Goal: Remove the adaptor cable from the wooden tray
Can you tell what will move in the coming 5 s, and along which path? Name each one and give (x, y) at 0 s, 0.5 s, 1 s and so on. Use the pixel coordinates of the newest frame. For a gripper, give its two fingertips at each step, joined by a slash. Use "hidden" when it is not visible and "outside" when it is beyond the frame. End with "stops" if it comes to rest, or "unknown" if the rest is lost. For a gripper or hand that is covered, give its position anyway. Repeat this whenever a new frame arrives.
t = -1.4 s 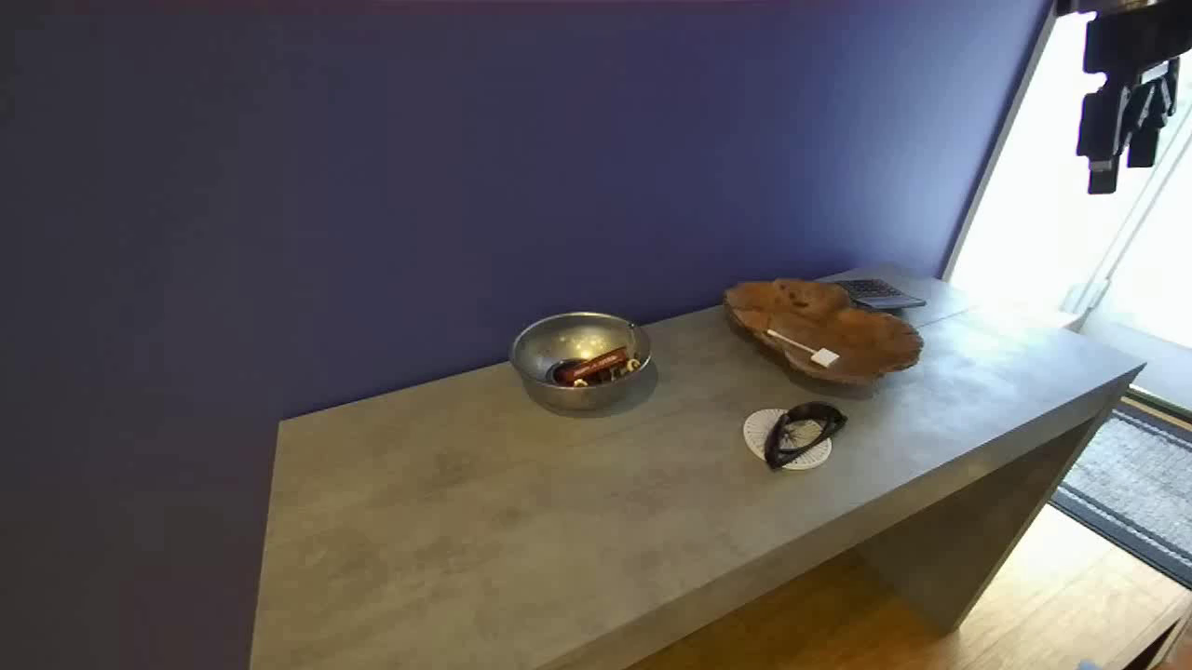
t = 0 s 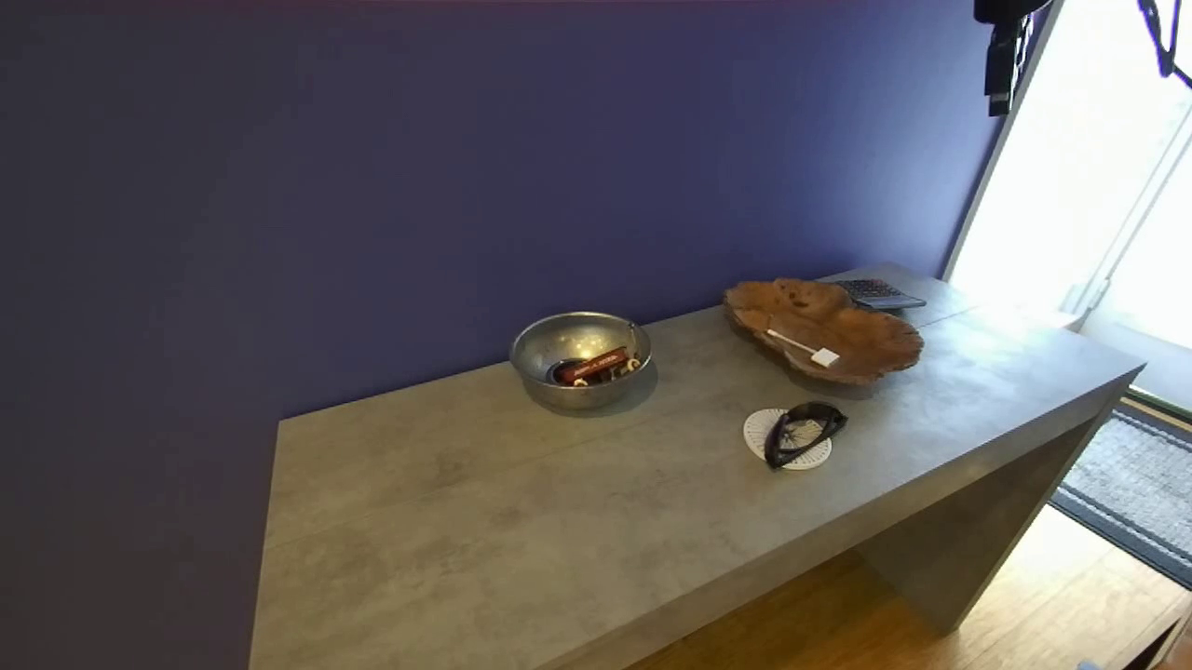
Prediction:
gripper: (1011, 75)/(999, 112) (1017, 84)/(1001, 119) (1042, 175)/(1009, 196) (990, 223)/(954, 242) (910, 258)/(881, 268) (851, 325)/(840, 347) (855, 311)/(836, 333) (844, 316)/(819, 337) (833, 317)/(806, 337) (817, 333)/(800, 346) (803, 345)/(799, 348)

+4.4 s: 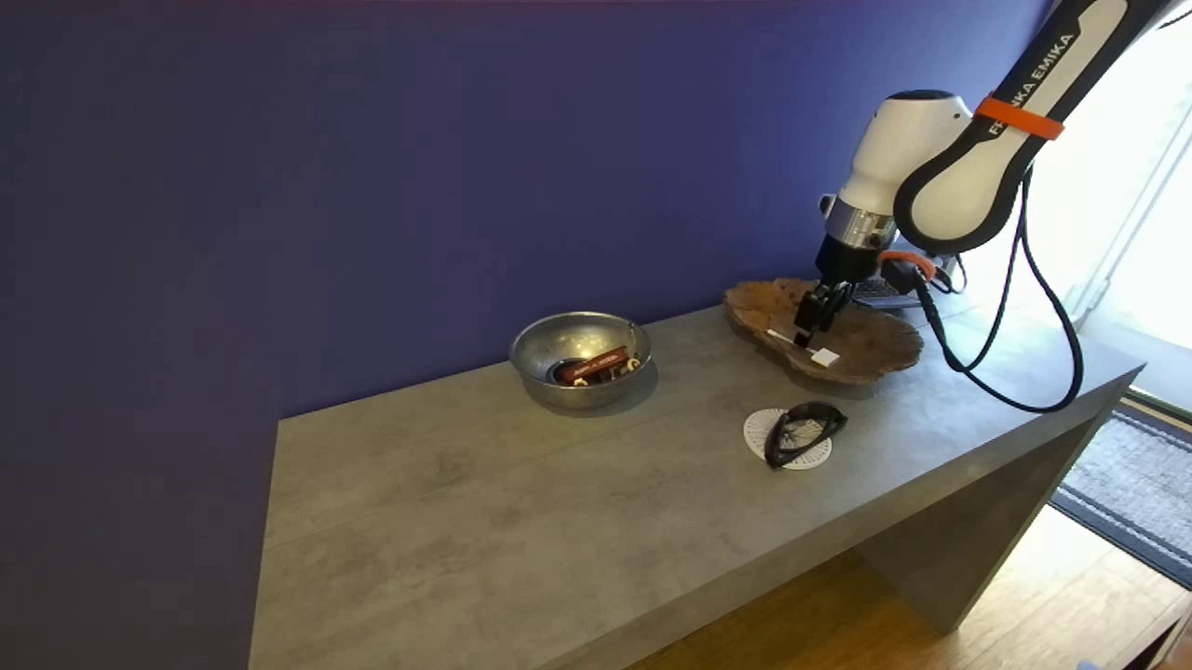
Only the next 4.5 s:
white adaptor cable: (805, 348) (805, 348) (805, 348) (800, 343) (789, 322) (766, 274) (743, 315) (678, 381) (618, 434) (596, 458)
gripper: (820, 330)/(801, 345) (804, 343)/(799, 347) (807, 348)/(801, 353) (805, 351)/(802, 354) (790, 319)/(789, 320) (759, 281)/(758, 282) (752, 305)/(751, 306) (675, 389)/(675, 392) (612, 430)/(613, 432) (587, 433)/(595, 455)

